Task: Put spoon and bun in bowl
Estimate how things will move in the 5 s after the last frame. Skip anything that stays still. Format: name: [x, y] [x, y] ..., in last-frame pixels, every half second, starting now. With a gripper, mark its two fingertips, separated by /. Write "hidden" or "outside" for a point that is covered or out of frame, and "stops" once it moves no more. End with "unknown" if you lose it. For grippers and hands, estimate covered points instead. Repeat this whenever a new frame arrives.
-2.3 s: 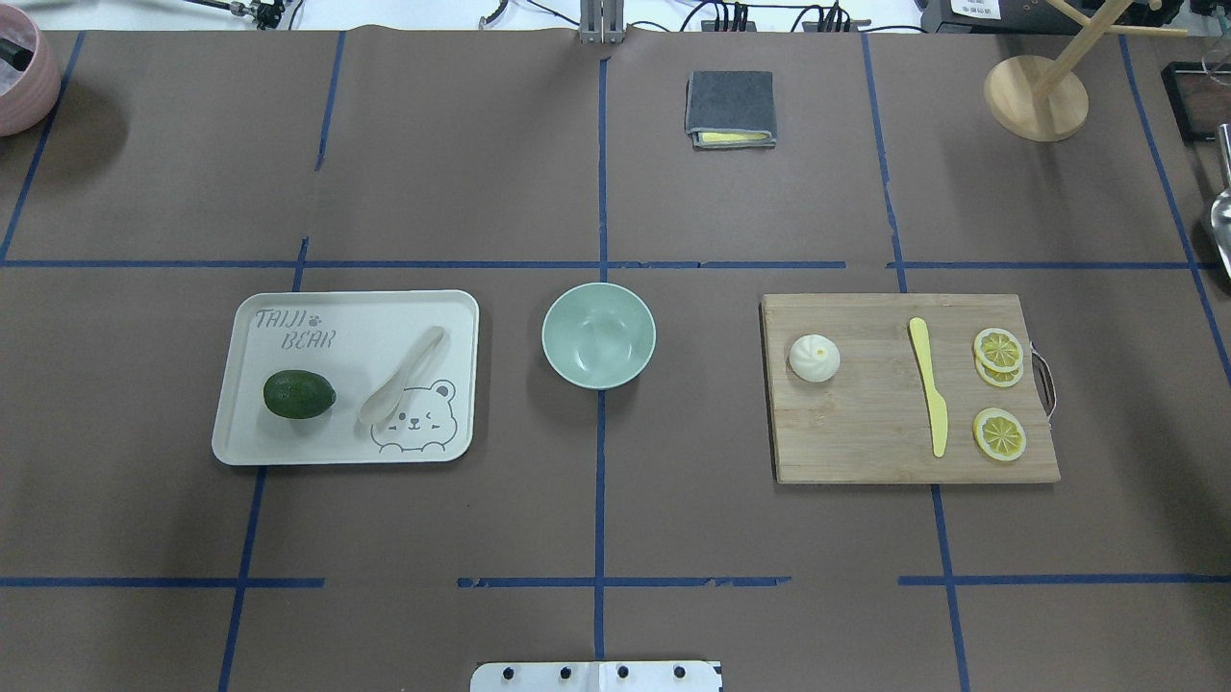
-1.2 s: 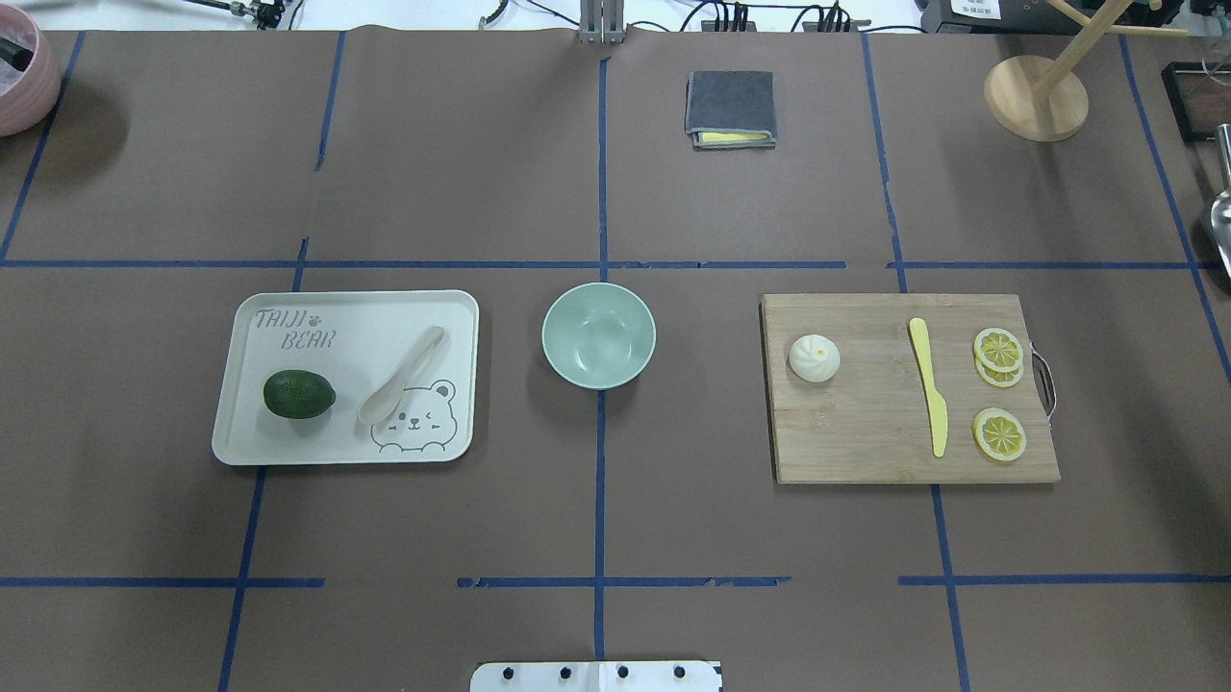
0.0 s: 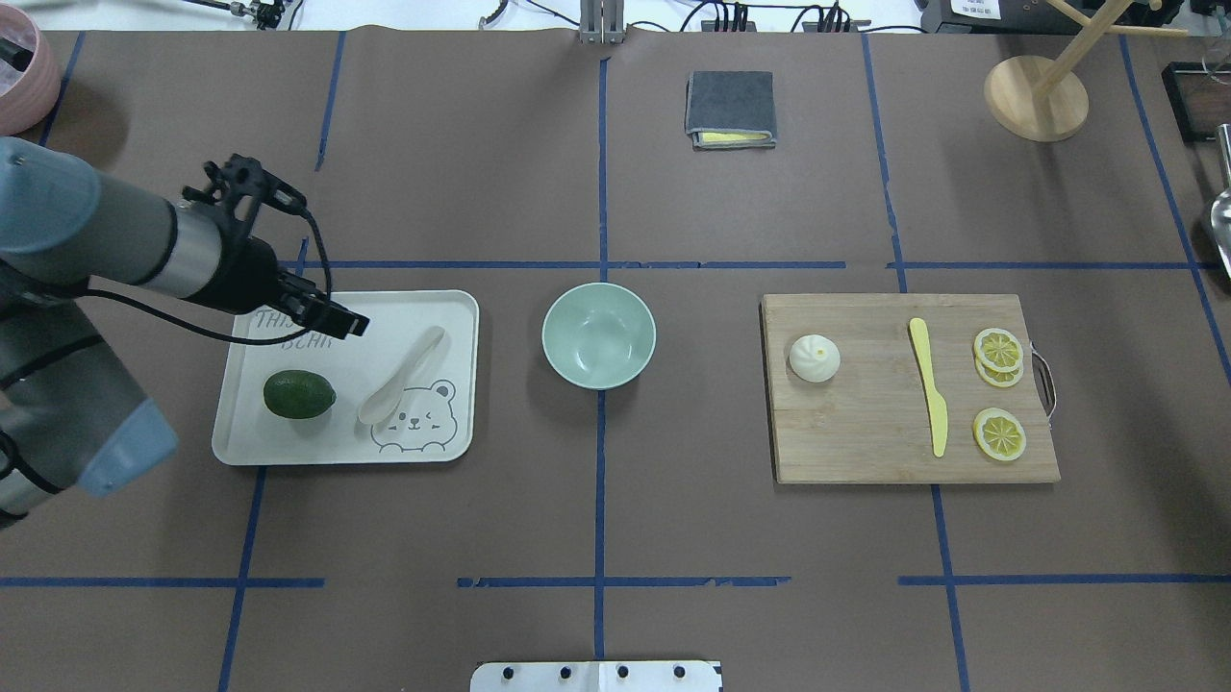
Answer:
white soup spoon: [398, 381] [398, 381] [398, 381] [398, 381] [397, 378] [400, 369] [445, 346] [525, 316] [574, 304] [590, 311] [598, 315]
robot's left gripper: [310, 295]/[357, 328] [376, 336]/[429, 373] [388, 341]/[437, 384] [387, 346]/[431, 385] [395, 356]/[422, 380] [407, 360]/[416, 368] [441, 336]/[451, 343] [530, 304]/[543, 307] [582, 282]/[595, 284] [575, 298]/[606, 301] [514, 275]/[583, 282]
robot's right gripper: outside outside outside outside outside outside outside outside outside outside [1168, 272]/outside

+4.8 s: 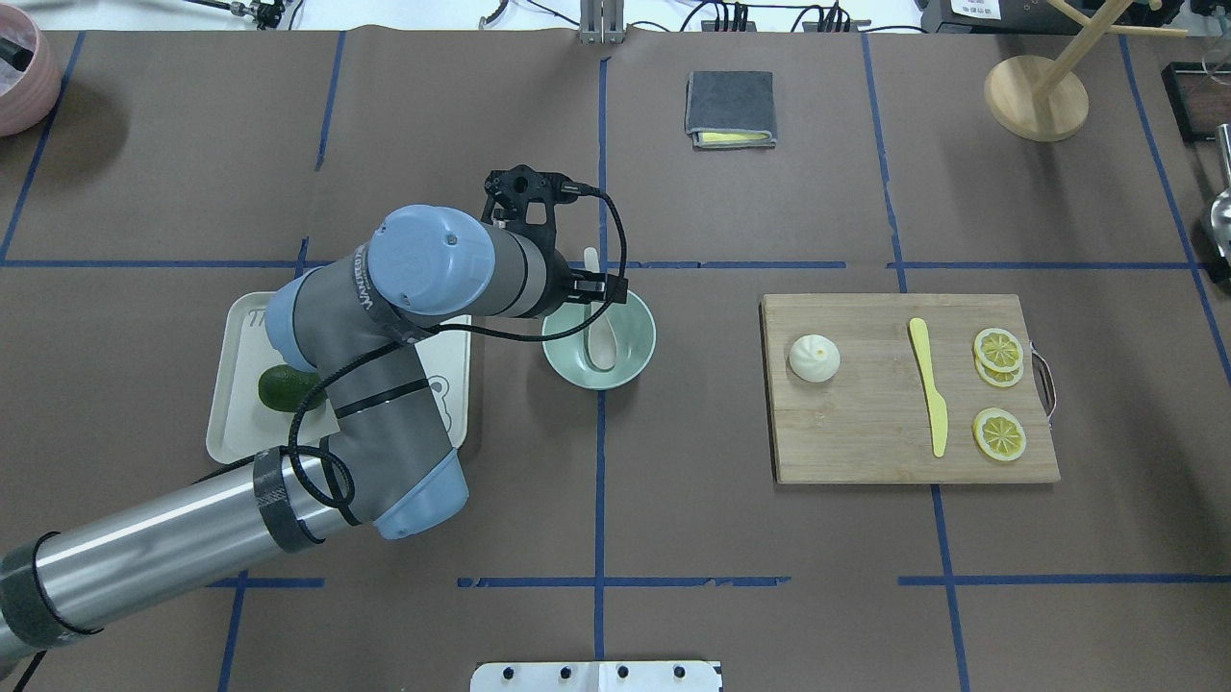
white steamed bun: [814, 358] [814, 358] [814, 358] [814, 358] [814, 358] [813, 358] [808, 353] [753, 333] [617, 313] [577, 321] [577, 344]
robot's left gripper: [550, 288]/[609, 294] [452, 255]/[519, 270] [304, 220]/[368, 249] [272, 218]/[335, 249] [271, 217]/[335, 249] [269, 217]/[332, 248] [267, 216]/[331, 247] [258, 210]/[323, 241] [220, 211]/[286, 242] stops
robot's right gripper: [1216, 276]/outside [1069, 270]/[1132, 277] [860, 284]/[925, 299] [786, 339]/[854, 351] [783, 357]/[847, 367] [788, 356]/[837, 363] [810, 357]/[819, 358] [772, 326]/[780, 328] [623, 309]/[628, 311] [577, 313]/[585, 316] [564, 307]/[616, 331]

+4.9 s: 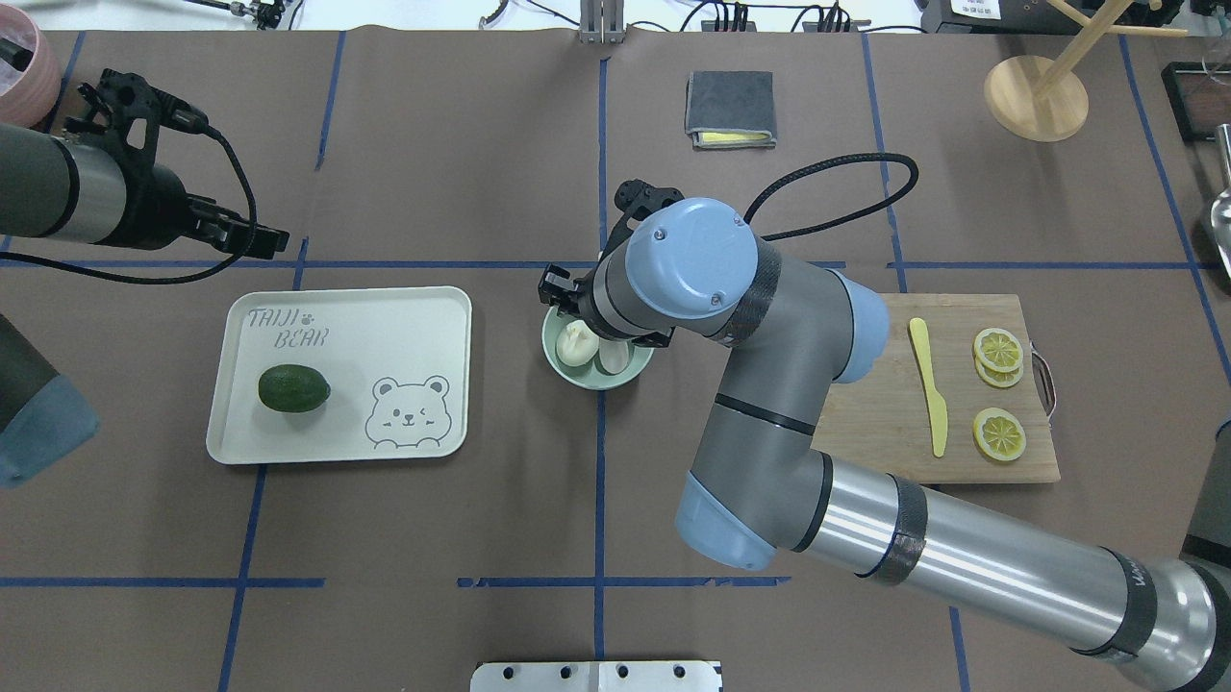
robot's left gripper: [216, 211]/[284, 242] [204, 220]/[271, 251] [91, 210]/[157, 249] outside outside outside outside outside outside outside outside
robot's right gripper: [567, 310]/[607, 328] [615, 296]/[683, 329] [822, 261]/[892, 291] [1068, 236]/[1147, 247] outside outside outside outside outside stops

